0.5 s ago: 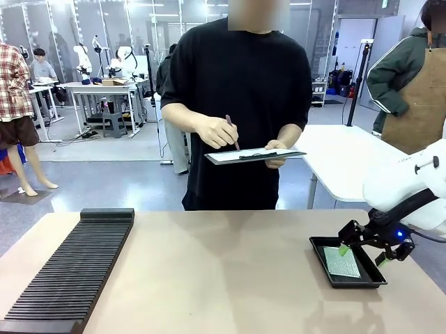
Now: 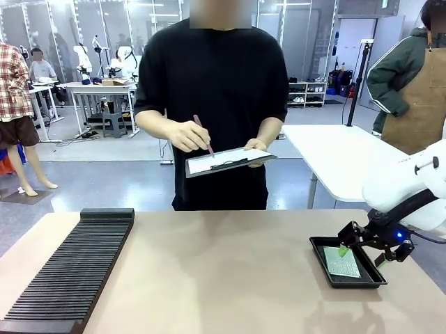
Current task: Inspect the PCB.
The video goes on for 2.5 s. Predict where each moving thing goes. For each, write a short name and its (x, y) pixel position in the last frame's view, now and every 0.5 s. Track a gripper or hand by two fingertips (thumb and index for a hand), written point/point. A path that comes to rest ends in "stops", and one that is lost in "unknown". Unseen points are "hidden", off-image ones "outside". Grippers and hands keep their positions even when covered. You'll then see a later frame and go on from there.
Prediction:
pink pen: (203, 136) (190, 137) (177, 139) (198, 142) (218, 149) (222, 153)
hand on the left: (208, 136)/(209, 144) (194, 137)/(196, 145) (180, 138)/(183, 145) (206, 144)/(202, 151) (228, 155)/(219, 162) (232, 160)/(224, 165)
hand on the right: (245, 148)/(248, 164) (246, 151)/(250, 165) (246, 154)/(252, 165) (248, 152)/(252, 165) (257, 152)/(261, 165) (259, 154)/(262, 168)
robot's right gripper: (374, 264)/(341, 253) (374, 264)/(341, 253) (388, 260)/(354, 244) (442, 227)/(418, 186) outside/(445, 169) outside/(445, 168)

